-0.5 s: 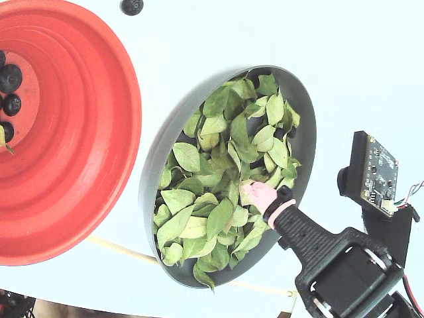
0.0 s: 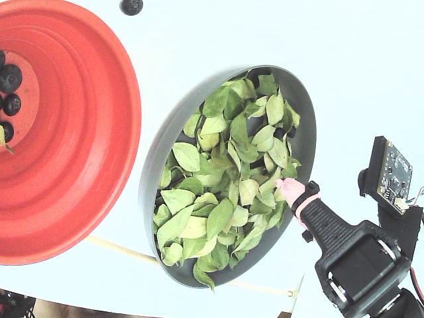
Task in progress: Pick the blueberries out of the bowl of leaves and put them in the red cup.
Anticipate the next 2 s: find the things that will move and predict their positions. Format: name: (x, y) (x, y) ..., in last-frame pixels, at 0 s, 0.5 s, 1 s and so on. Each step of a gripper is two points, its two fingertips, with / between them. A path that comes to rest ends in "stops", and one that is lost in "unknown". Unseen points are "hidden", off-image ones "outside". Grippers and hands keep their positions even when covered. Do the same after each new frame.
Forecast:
gripper: (291, 192)/(288, 187) (304, 191)/(301, 185) (311, 190)/(308, 185) (320, 184)/(317, 179) (327, 180)/(324, 175)

